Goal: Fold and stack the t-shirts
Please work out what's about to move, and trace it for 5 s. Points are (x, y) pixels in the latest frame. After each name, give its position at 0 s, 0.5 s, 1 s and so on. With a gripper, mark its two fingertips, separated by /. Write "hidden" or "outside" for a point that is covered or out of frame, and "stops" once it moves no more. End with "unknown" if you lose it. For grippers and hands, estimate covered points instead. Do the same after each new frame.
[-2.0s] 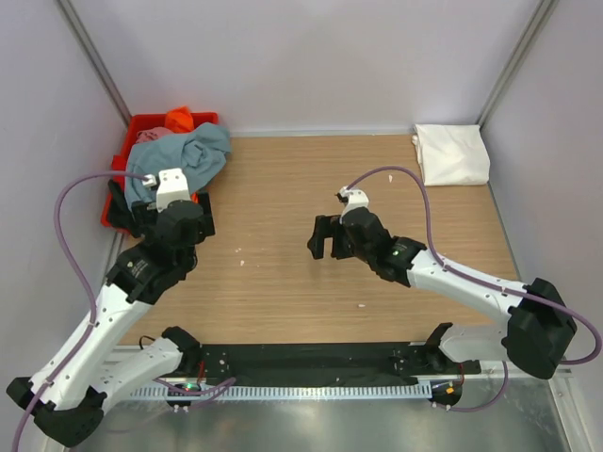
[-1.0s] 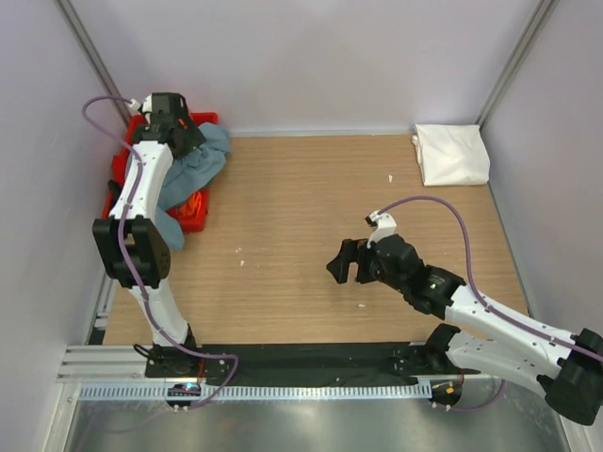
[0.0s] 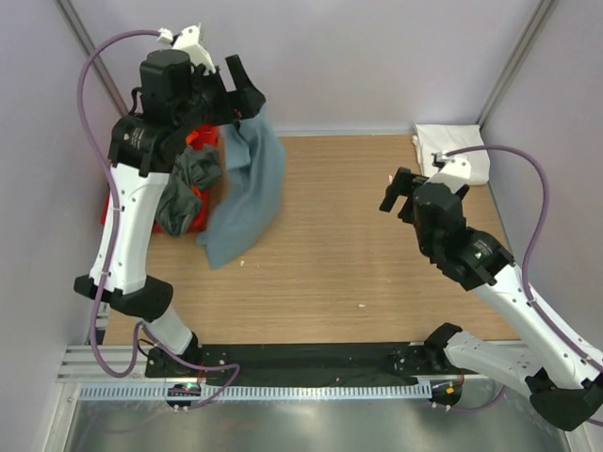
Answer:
blue-gray t-shirt: (245, 193) (277, 214) (285, 220) (285, 220) (285, 220) (285, 220) (285, 219) (285, 219) (285, 219) (297, 214) (330, 233)
robot's left gripper: (235, 106)/(269, 100) (218, 213)/(254, 215) (157, 239)/(193, 225) (153, 240)/(189, 224) (153, 239)/(189, 224) (153, 239)/(189, 224) (153, 239)/(189, 224) (153, 239)/(189, 224) (153, 239)/(189, 224) (177, 236)/(211, 225) (225, 237)/(257, 232)
robot's right gripper: (389, 188)/(427, 198) (314, 237)/(347, 232) (244, 258)/(271, 249) (246, 262)/(270, 256) (247, 254)/(269, 250) (246, 250)/(268, 246) (252, 251)/(267, 249) (257, 256)/(262, 255) (262, 250)/(262, 250) (376, 176)/(376, 176) (440, 219)/(440, 219)

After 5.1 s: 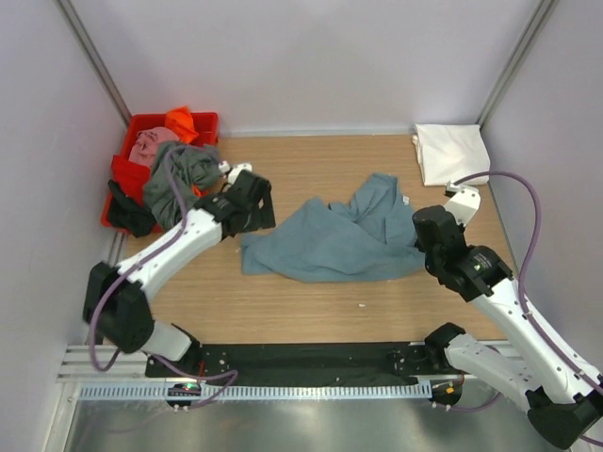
blue-gray t-shirt: (341, 240) (341, 240) (341, 240) (339, 240) (328, 241) (318, 241) (318, 241) (318, 241) (326, 235) (333, 215) (388, 242)
robot's left gripper: (236, 226)/(267, 221) (291, 195)/(318, 193) (312, 209)/(323, 208) (305, 199)/(305, 199) (222, 229)/(247, 223) (216, 284)/(248, 275) (231, 303)/(253, 297) (242, 302)/(258, 297) (255, 277)/(255, 277) (212, 165)/(213, 165) (223, 140)/(223, 140)
robot's right gripper: (430, 230)/(430, 230) (413, 241)/(413, 241) (414, 242)/(414, 242) (412, 238)/(412, 238) (421, 220)/(421, 220) (419, 236)/(419, 237) (414, 238)/(414, 238) (412, 240)/(412, 240) (415, 234)/(415, 234) (536, 188)/(536, 188) outside

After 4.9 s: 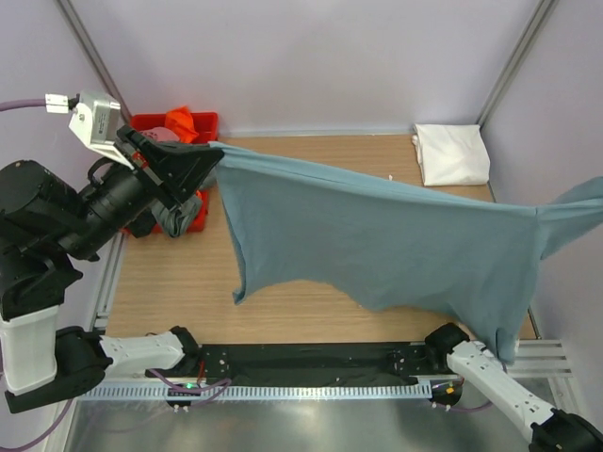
blue-gray t-shirt: (400, 243) (328, 239) (306, 240) (312, 242) (315, 242) (320, 239) (326, 237) (334, 236) stops
robot's left gripper: (221, 146)/(221, 147) (231, 98)/(238, 97) (222, 153)/(255, 147) (224, 229)/(257, 223) (225, 255)/(257, 248) (231, 261)/(263, 256) (234, 266)/(266, 262) (261, 295)/(294, 296) (263, 202)/(294, 200) (261, 176)/(282, 179) (257, 169)/(278, 172)
robot's right gripper: outside (383, 53)/(384, 53) (343, 144)/(374, 140) (324, 127)/(353, 128) (343, 149)/(363, 156) (369, 154)/(387, 163) (399, 161)/(420, 169) (382, 149)/(406, 156) (360, 206)/(388, 213) (370, 231)/(397, 239) (370, 235)/(397, 243)

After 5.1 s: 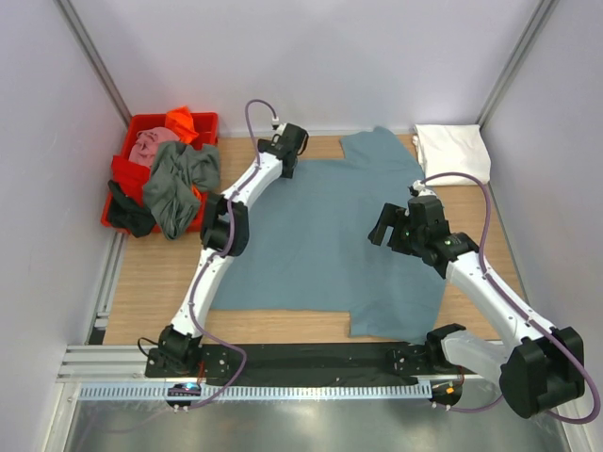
robot's left gripper: (258, 171)/(278, 174) (255, 168)/(269, 170) (224, 155)/(250, 160) (224, 144)/(258, 146) (211, 230)/(247, 233) (207, 260)/(242, 260) stops
robot's right gripper: (370, 236)/(397, 243) (369, 238)/(396, 246) (368, 240)/(395, 247) (374, 229)/(405, 237) (365, 311)/(396, 304) (373, 343)/(403, 330) (383, 327)/(389, 324) (352, 290)/(381, 281) (344, 326)/(366, 319) (338, 333)/(359, 325) (368, 323)/(369, 323)

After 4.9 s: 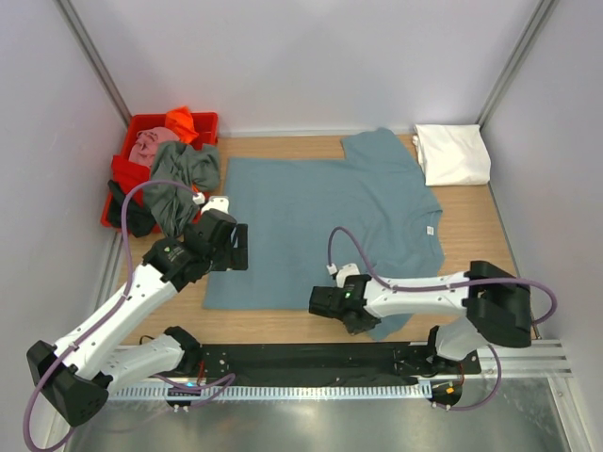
robot's left gripper: (207, 257)/(242, 257) (207, 257)/(242, 257) (208, 257)/(243, 257) (210, 257)/(245, 258) (212, 258)/(247, 259) (212, 258)/(247, 259) (211, 257)/(246, 259) (214, 267)/(247, 264) (211, 309)/(238, 293) (204, 317)/(224, 303) (212, 303)/(213, 303)
robot's right gripper: (364, 326)/(364, 326) (358, 306)/(390, 303) (336, 314)/(356, 311) (357, 295)/(377, 305) (363, 284)/(386, 296) (333, 348)/(357, 343) (348, 358)/(357, 355) (374, 351)/(374, 351) (388, 313)/(388, 313) (387, 302)/(387, 303) (386, 302)/(386, 302)

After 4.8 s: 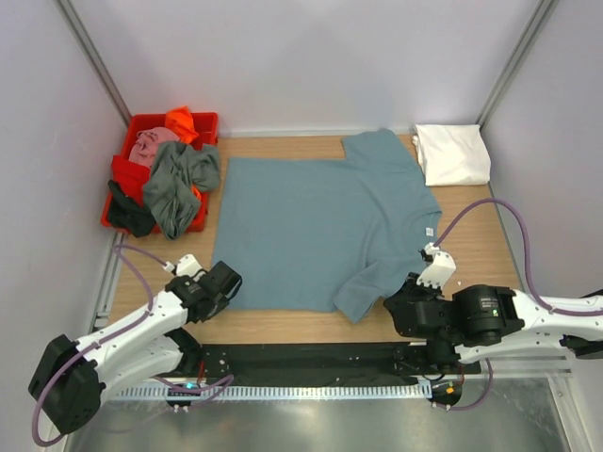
blue-gray t-shirt: (330, 229) (331, 228) (331, 224) (333, 215) (334, 211) (335, 209) (335, 208) (335, 207) (335, 207) (336, 207) (343, 210)
robot's left gripper: (208, 308)/(218, 302) (214, 286)/(215, 286) (214, 270)/(215, 270) (206, 248)/(207, 248) (216, 228)/(216, 228) (217, 225)/(217, 225) (204, 227)/(229, 219) (209, 264)/(237, 252) (214, 263)/(237, 249) (214, 261)/(235, 247) (214, 259)/(233, 247)
robot's right gripper: (387, 303)/(387, 303) (383, 295)/(383, 295) (413, 254)/(413, 254) (413, 226)/(414, 226) (411, 203)/(411, 203) (413, 200)/(413, 200) (396, 193)/(422, 186) (425, 227)/(451, 248) (430, 257)/(443, 278) (431, 271)/(431, 271) (463, 259)/(464, 262)

